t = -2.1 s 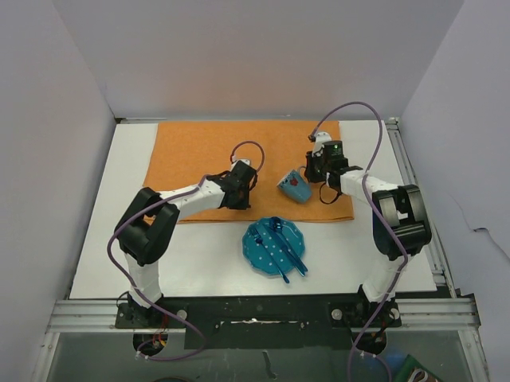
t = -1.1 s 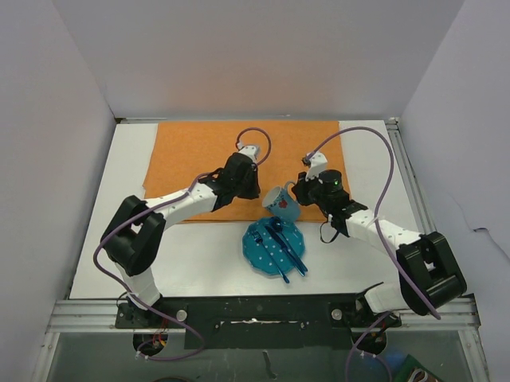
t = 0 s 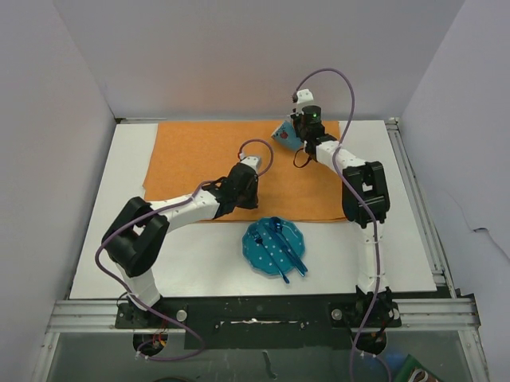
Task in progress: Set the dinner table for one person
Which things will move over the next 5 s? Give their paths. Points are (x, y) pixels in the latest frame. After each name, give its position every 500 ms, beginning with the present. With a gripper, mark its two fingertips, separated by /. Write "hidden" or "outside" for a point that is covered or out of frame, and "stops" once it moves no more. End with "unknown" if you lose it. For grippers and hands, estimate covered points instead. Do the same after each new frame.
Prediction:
light blue mug: (288, 136) (294, 142) (300, 149) (301, 148) (309, 149) (312, 148) (309, 152) (307, 154) (305, 156) (306, 161) (304, 163)
robot's left gripper: (256, 200)/(258, 201) (259, 210)/(261, 210) (260, 211)/(262, 211) (262, 209)/(263, 209) (269, 214)/(270, 215) (275, 215)/(277, 215) (276, 212)/(277, 213) (275, 211)/(276, 212) (275, 211)/(276, 212) (274, 211)/(276, 211) (271, 210)/(272, 210)
robot's right gripper: (301, 122)/(304, 122) (316, 124)/(318, 124) (316, 136)/(319, 136) (311, 145)/(323, 144) (301, 137)/(324, 132) (304, 114)/(324, 109) (296, 144)/(315, 140) (296, 144)/(310, 141) (298, 141)/(302, 140) (297, 145)/(301, 144) (284, 152)/(289, 149)

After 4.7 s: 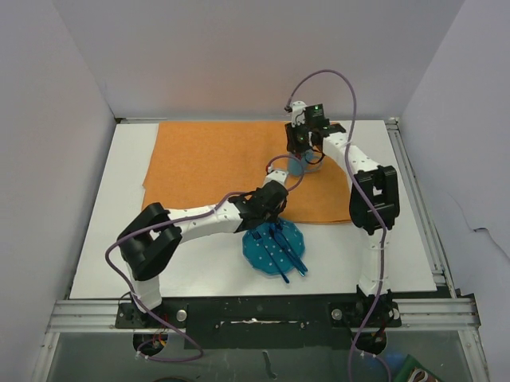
light blue mug: (302, 162) (307, 163) (320, 153) (329, 139) (334, 131) hidden hidden hidden (331, 138) stops
robot's left gripper: (272, 211)/(274, 211) (269, 212)/(271, 212) (269, 212)/(271, 212) (268, 212)/(270, 213) (270, 212)/(271, 213) (265, 207)/(267, 208) (265, 203)/(267, 204) (264, 202)/(266, 203) (222, 175)/(224, 174) (195, 178)/(198, 178) (182, 189)/(184, 189)
robot's right gripper: (288, 149)/(292, 147) (298, 151)/(302, 148) (310, 150)/(314, 148) (318, 137)/(323, 135) (318, 131)/(323, 129) (316, 131)/(320, 130) (307, 138)/(328, 131) (311, 137)/(335, 131) (314, 144)/(315, 144) (314, 198)/(316, 198) (314, 209)/(316, 209)

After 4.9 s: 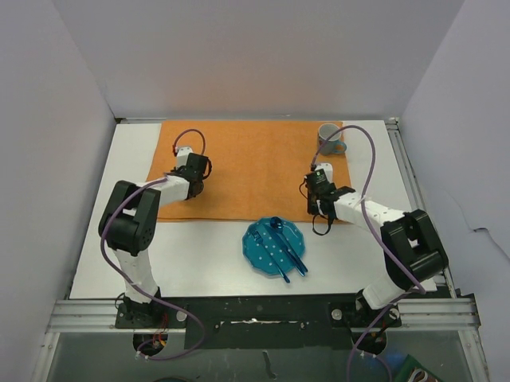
robot's left gripper: (183, 189)/(184, 189) (186, 195)/(187, 195) (196, 208)/(198, 207) (196, 208)/(198, 208) (204, 202)/(206, 202) (207, 202)/(209, 202) stops
robot's right gripper: (314, 208)/(316, 208) (313, 206)/(314, 206) (320, 203)/(322, 203) (330, 207)/(332, 207) (307, 208)/(317, 207) (287, 242)/(302, 238) (285, 251)/(300, 247) (275, 251)/(287, 247) (271, 251)/(281, 247) (279, 252)/(283, 250) (280, 251)/(284, 248)

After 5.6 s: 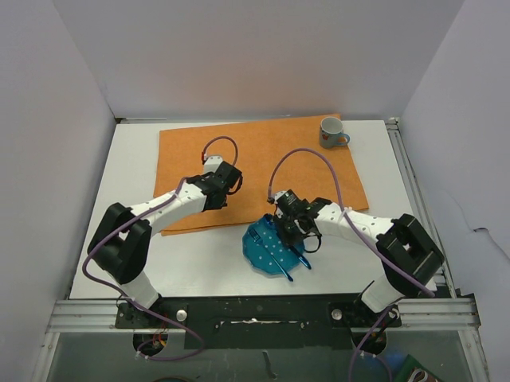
blue polka-dot plate: (273, 246) (273, 232) stops
blue fork: (271, 255) (269, 241) stops
blue spoon: (287, 239) (288, 228) (285, 222) (286, 208) (287, 202) (293, 187) (298, 176) (301, 169) (306, 164) (309, 165) (310, 164)
blue knife: (289, 244) (290, 230) (292, 226) (292, 212) (292, 205) (299, 192) (303, 181) (304, 175) (308, 169) stops
robot's left gripper: (209, 203)/(211, 203) (210, 206)/(212, 205) (211, 208)/(213, 208) (214, 207)/(215, 207) (214, 209)/(216, 209) (215, 209)/(216, 209) (217, 210)/(219, 210) (220, 215)/(222, 215) (221, 215)/(222, 215) (222, 216)/(224, 216) (214, 202)/(216, 202)
robot's right gripper: (285, 244)/(290, 241) (286, 230)/(291, 228) (287, 226)/(292, 224) (286, 210)/(291, 208) (290, 204)/(295, 203) (294, 197)/(299, 196) (301, 182)/(306, 182) (301, 174)/(306, 173) (302, 166)/(316, 166) (301, 167)/(314, 167) (317, 197)/(319, 197)

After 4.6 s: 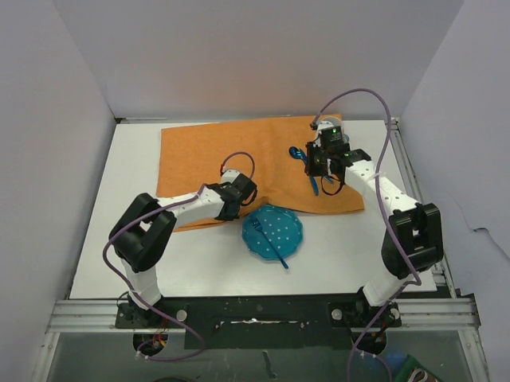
robot's left gripper: (222, 215)/(223, 215) (207, 199)/(209, 199) (188, 205)/(190, 205) (183, 204)/(184, 204) (194, 204)/(195, 204) (221, 222)/(223, 223) (227, 234)/(231, 235) (237, 236)/(241, 236) (259, 234)/(263, 234) (268, 243)/(272, 244) (271, 242)/(276, 243)
robot's right gripper: (306, 171)/(309, 170) (322, 198)/(323, 198) (320, 199)/(322, 199) (326, 203)/(328, 204) (331, 201)/(333, 202) (305, 221)/(317, 222) (293, 233)/(306, 233) (291, 234)/(304, 233) (289, 232)/(301, 232) stops

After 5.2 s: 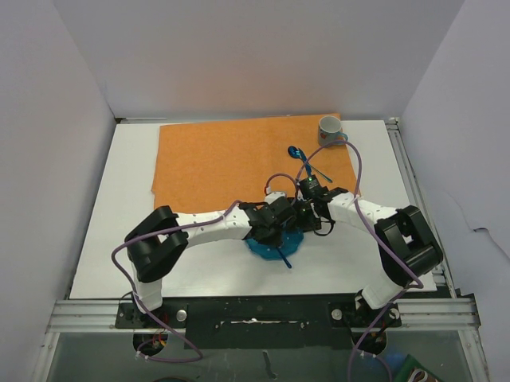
blue fork: (274, 241) (279, 240) (275, 235) (255, 219) hidden hidden hidden hidden hidden (206, 172) (205, 174)
robot's left gripper: (272, 243)/(278, 243) (277, 241)/(282, 242) (279, 243)/(280, 244) (252, 227)/(254, 227) (232, 199)/(234, 199) (231, 192)/(233, 192) (209, 177)/(211, 176) (213, 191)/(214, 191) (214, 181)/(216, 182) (198, 173)/(199, 173) (198, 167)/(199, 167)

